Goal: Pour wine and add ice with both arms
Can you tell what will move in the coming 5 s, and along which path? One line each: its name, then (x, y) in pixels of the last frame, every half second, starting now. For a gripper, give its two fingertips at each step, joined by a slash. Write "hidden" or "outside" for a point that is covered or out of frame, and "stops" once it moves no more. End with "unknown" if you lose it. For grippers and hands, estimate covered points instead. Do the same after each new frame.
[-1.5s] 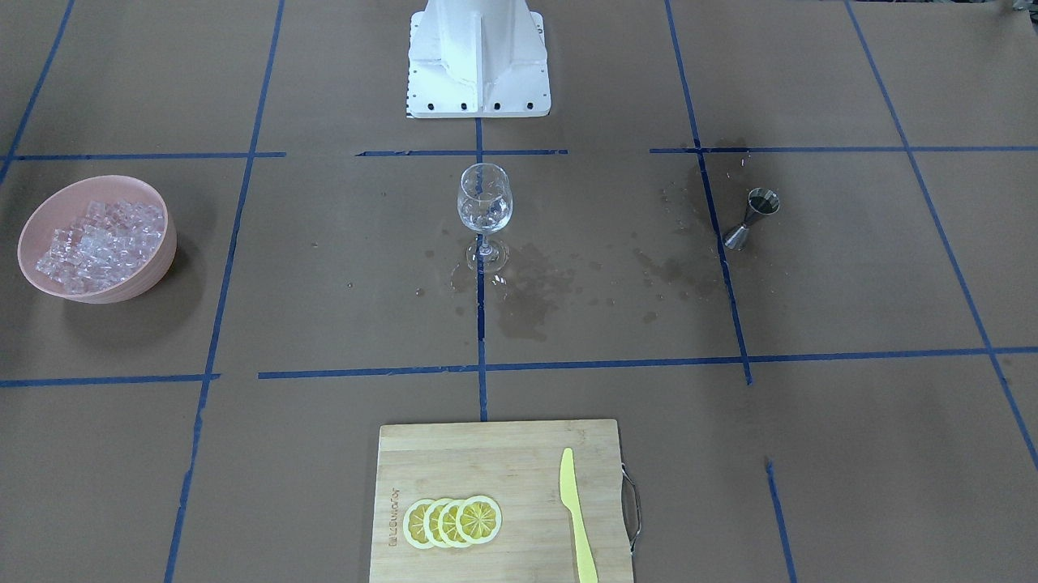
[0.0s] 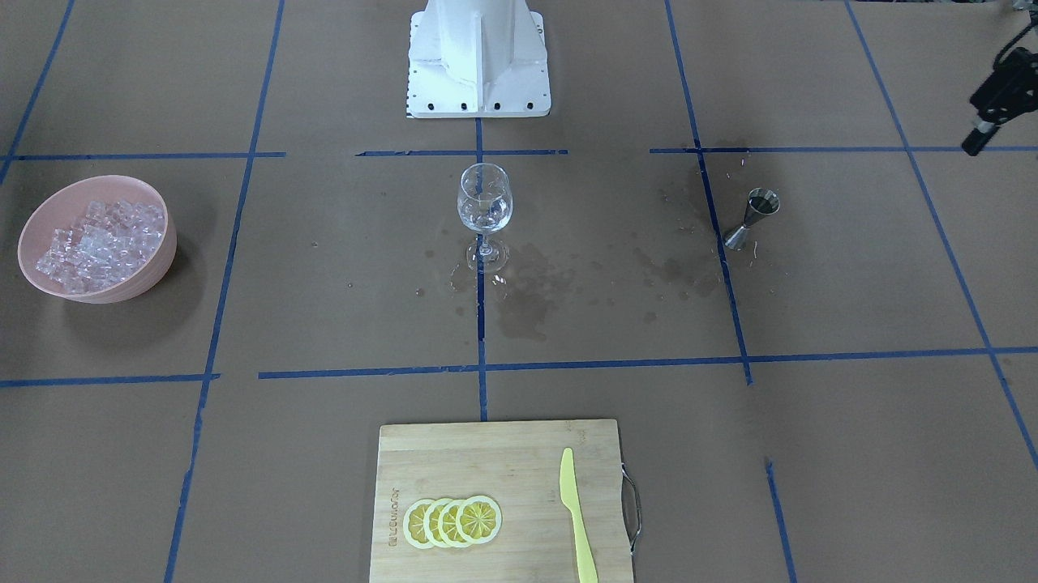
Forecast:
robot's left gripper: outside/(971, 152) (895, 156)/(836, 149) (813, 143)/(760, 142) (778, 137)/(729, 140) (783, 144)/(734, 149) (786, 164)/(738, 170) (778, 186)/(729, 191) (770, 200)/(721, 205) (776, 210)/(726, 217) (771, 222)/(721, 230) (775, 226)/(725, 235)

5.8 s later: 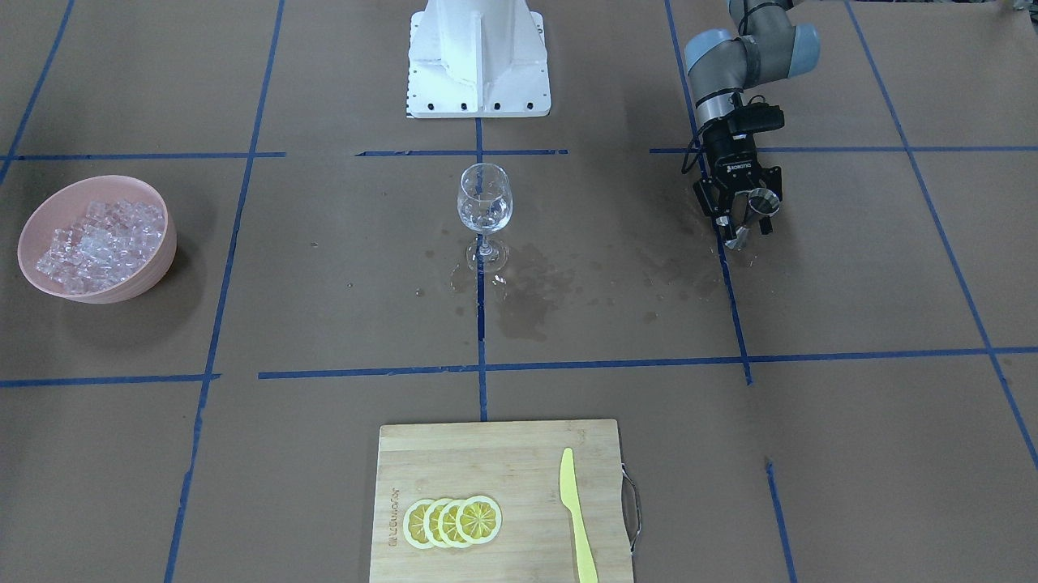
steel jigger: (751, 219) (751, 219) (751, 219) (751, 212) (751, 204) (744, 197) (711, 192) (679, 187) (654, 180) (640, 170) (626, 159)
robot's left gripper: (767, 234)/(734, 240) (765, 236)/(739, 241) (763, 239)/(743, 242) (755, 237)/(743, 239) (755, 232)/(743, 234) (756, 225)/(743, 226) (729, 222)/(715, 223) (697, 218)/(682, 218) (645, 217)/(630, 216) (628, 203)/(613, 201) (626, 194)/(610, 192)
robot's right gripper: outside outside outside outside outside outside outside outside (2, 222)/outside (38, 217)/outside (61, 214)/outside

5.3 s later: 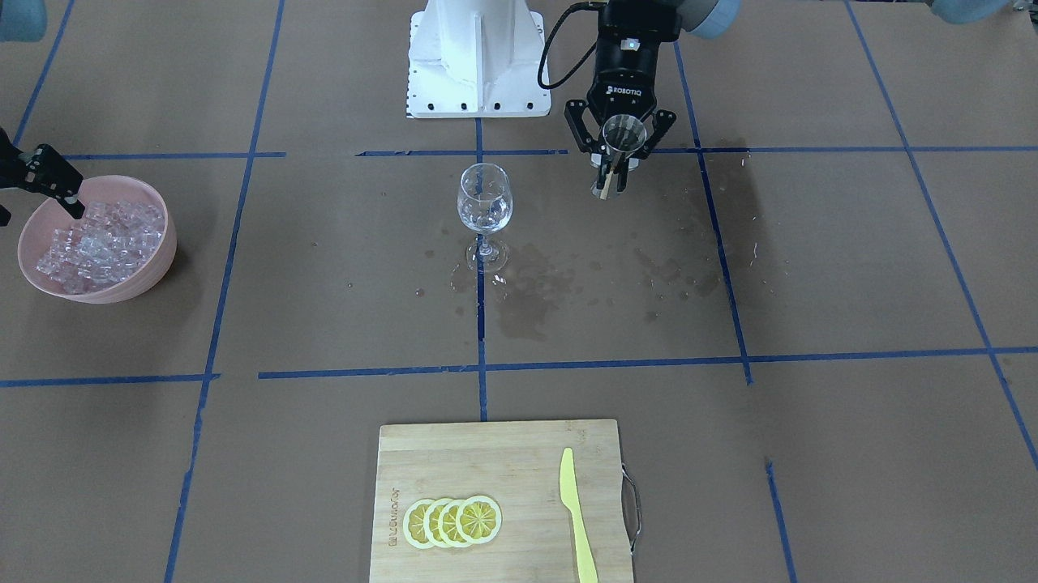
steel jigger: (616, 152) (595, 151) (574, 150) (553, 149) (551, 152) (544, 156) (540, 158) (544, 156) stops
robot's left gripper: (620, 191)/(603, 189) (583, 182)/(567, 180) (563, 179)/(548, 179) (564, 181)/(550, 183) (562, 182)/(551, 185) (554, 184)/(544, 187) (548, 185)/(540, 189) (552, 184)/(546, 188) (557, 178)/(553, 184) stops

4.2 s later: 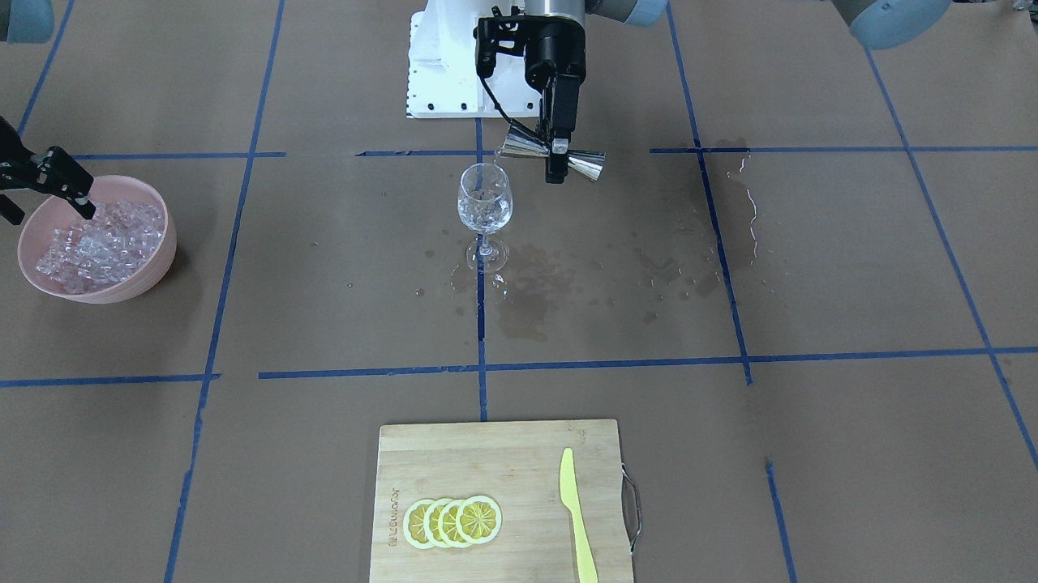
steel jigger: (550, 154) (551, 153) (551, 152) (555, 147) (558, 142) (574, 142) (601, 148) (621, 151) (642, 153) (650, 154) (655, 155)
robot's left gripper: (559, 177)/(556, 183) (561, 177)/(558, 183) (559, 175)/(556, 182) (559, 177)/(551, 183) (572, 173)/(559, 177) (575, 176)/(560, 176) (607, 183)/(591, 182) (632, 186)/(617, 185) (646, 186)/(630, 185) (662, 187)/(646, 186) (667, 187)/(651, 186)
robot's right gripper: (91, 217)/(25, 222) (91, 216)/(25, 222) (91, 217)/(25, 222) (91, 217)/(25, 223) (92, 216)/(26, 222) (90, 218)/(23, 224) (91, 230)/(25, 234) (114, 240)/(52, 244) (116, 243)/(55, 246) (117, 246)/(65, 248) (117, 252)/(75, 254)

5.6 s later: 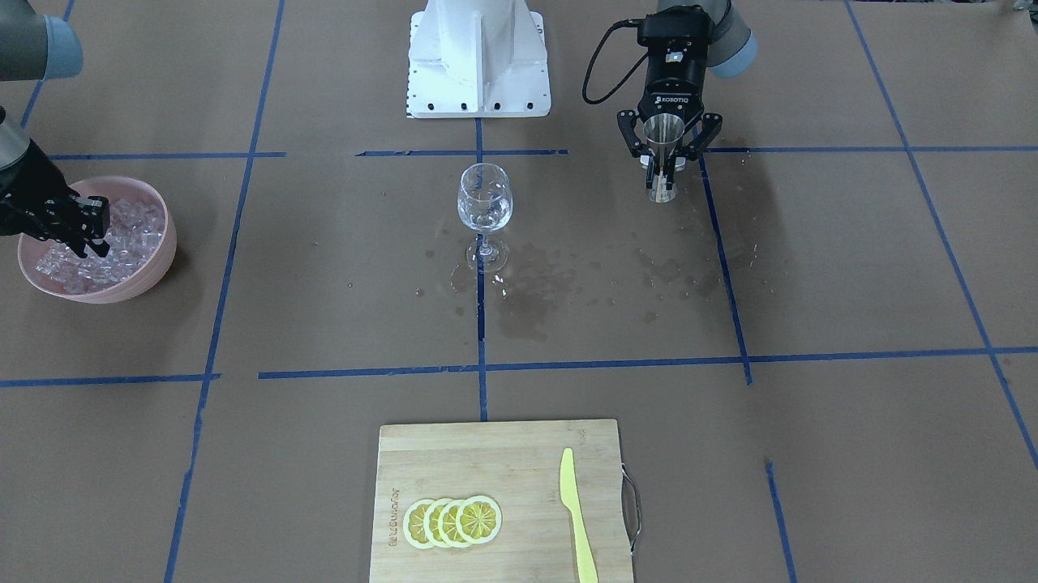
steel jigger: (662, 155) (683, 161) (704, 166) (726, 176) (749, 193) (761, 204) (762, 209) (760, 214) (757, 219) stops
clear ice cube: (94, 248) (83, 239) (72, 230) (72, 222) (85, 214) (107, 205) (140, 195) (158, 190) (173, 187) (187, 184) (197, 182)
robot's left gripper: (667, 188)/(651, 187) (666, 188)/(651, 187) (690, 196)/(675, 195) (731, 206)/(716, 205) (756, 224)/(743, 224) (762, 234)/(749, 233) (764, 238)/(751, 238) (764, 241)/(752, 241) (763, 241)/(750, 241) (767, 241)/(743, 240) (770, 239)/(732, 237)
robot's right gripper: (107, 254)/(89, 255) (100, 248)/(85, 249) (81, 235)/(67, 237) (76, 222)/(61, 225) (87, 217)/(72, 220) (112, 207)/(97, 212) (152, 193)/(139, 199) (175, 186)/(161, 193) (189, 184)/(176, 191) (198, 182)/(185, 189) (205, 181)/(192, 189)

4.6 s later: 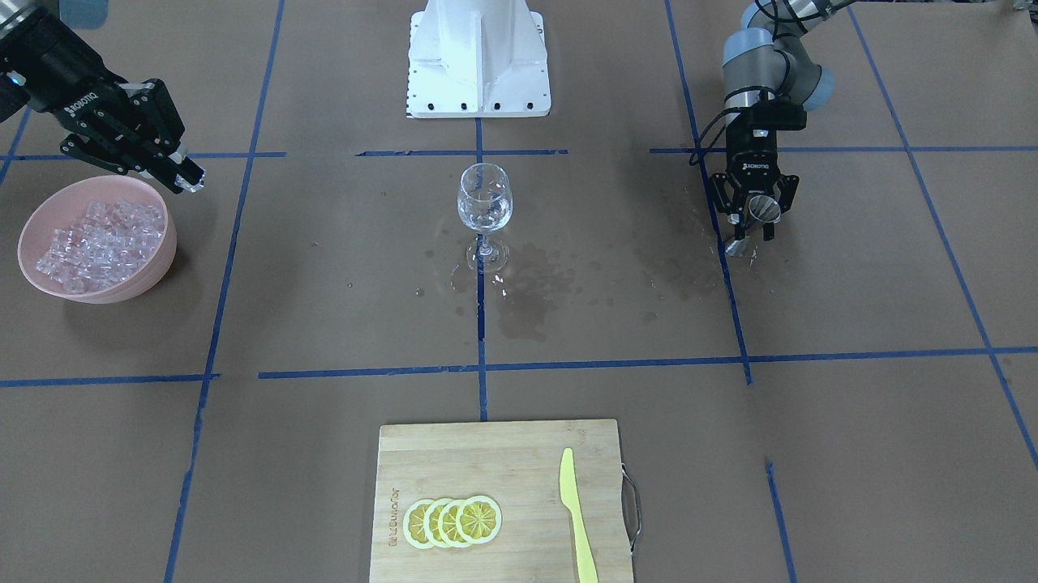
clear ice cube: (191, 183) (198, 182) (207, 181) (218, 180) (231, 178) (286, 157) (338, 145) (385, 146) (432, 147) (461, 153) (475, 162)
robot's left gripper: (768, 240)/(741, 240) (769, 237)/(725, 234) (779, 229)/(726, 225) (780, 221)/(727, 215) (779, 203)/(728, 193) (791, 182)/(739, 170) (782, 155)/(731, 143) (772, 134)/(722, 124) (763, 122)/(714, 111) (760, 117)/(711, 106) (762, 112)/(712, 103)
robot's right gripper: (200, 182)/(187, 189) (207, 181)/(194, 188) (215, 180)/(201, 187) (225, 180)/(212, 188) (239, 178)/(225, 186) (294, 154)/(281, 163) (353, 140)/(341, 149) (402, 143)/(389, 152) (446, 141)/(432, 149) (477, 152)/(463, 159) (482, 162)/(469, 169)

